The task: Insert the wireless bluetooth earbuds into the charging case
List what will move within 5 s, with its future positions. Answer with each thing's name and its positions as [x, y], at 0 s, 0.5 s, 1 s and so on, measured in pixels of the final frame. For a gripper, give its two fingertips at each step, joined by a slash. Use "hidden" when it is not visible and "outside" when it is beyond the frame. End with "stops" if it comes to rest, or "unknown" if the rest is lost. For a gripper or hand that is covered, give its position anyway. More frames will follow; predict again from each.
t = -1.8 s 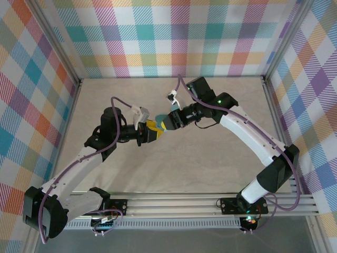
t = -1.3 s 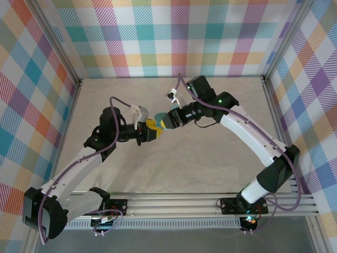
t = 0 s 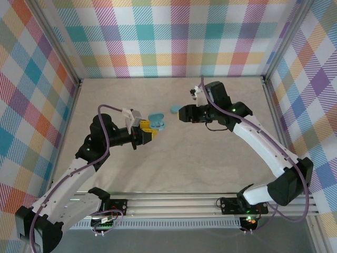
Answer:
light blue charging case: [156, 122] [155, 123] [153, 124] [152, 125] [152, 125] [152, 125] [154, 124] [158, 121] [162, 120] stops
light blue earbud: [163, 125] [163, 125] [163, 125] [163, 125] [164, 126] [165, 128] [174, 129] [179, 128] [179, 128] [172, 125] hidden
robot's left gripper: [155, 126]/[157, 131] [151, 127]/[153, 131] [150, 129]/[152, 133] [149, 131]/[152, 135] [149, 131]/[152, 135] [149, 131]/[152, 135] [152, 129]/[154, 133] [155, 125]/[157, 129] [159, 124]/[161, 128] [162, 125]/[164, 129] [162, 125]/[164, 129]
robot's right gripper: [178, 115]/[185, 115] [174, 120]/[178, 121] [162, 119]/[166, 119] [160, 119]/[165, 119] [161, 123]/[166, 123] [163, 125]/[165, 125] [174, 126]/[175, 126] [187, 124]/[188, 124] [188, 124]/[190, 124] [172, 119]/[173, 119] [163, 119]/[165, 119]

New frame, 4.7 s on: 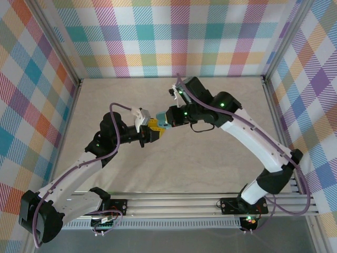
light blue earbud: [167, 123] hidden hidden hidden hidden hidden hidden hidden hidden hidden [160, 123]
robot's right gripper: [168, 118]/[170, 118] [163, 120]/[165, 119] [162, 122]/[164, 121] [160, 122]/[163, 121] [157, 122]/[162, 120] [154, 123]/[162, 120] [154, 123]/[162, 120] [154, 122]/[163, 120] [156, 122]/[163, 121] [164, 114]/[171, 112] [164, 107]/[168, 106]

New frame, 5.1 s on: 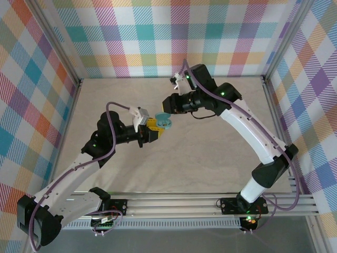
light blue charging case: [163, 120] [163, 119] [163, 115] [163, 111] [164, 113] [168, 123] [172, 132] [174, 139] stops
robot's left gripper: [161, 125]/[163, 129] [160, 121]/[162, 125] [161, 111]/[163, 115] [160, 111]/[163, 116] [162, 111]/[164, 115] [162, 109]/[166, 114] [146, 112]/[160, 124] [138, 121]/[154, 128] [129, 120]/[147, 125] [109, 120]/[129, 119] [106, 131]/[125, 131]
robot's right gripper: [162, 109]/[165, 109] [177, 115]/[183, 116] [172, 112]/[178, 118] [172, 108]/[178, 114] [162, 105]/[166, 111] [164, 105]/[165, 108] [171, 116]/[173, 118] [173, 137]/[176, 139] [175, 131]/[189, 135] [207, 119]/[227, 118] [224, 123]/[242, 123]

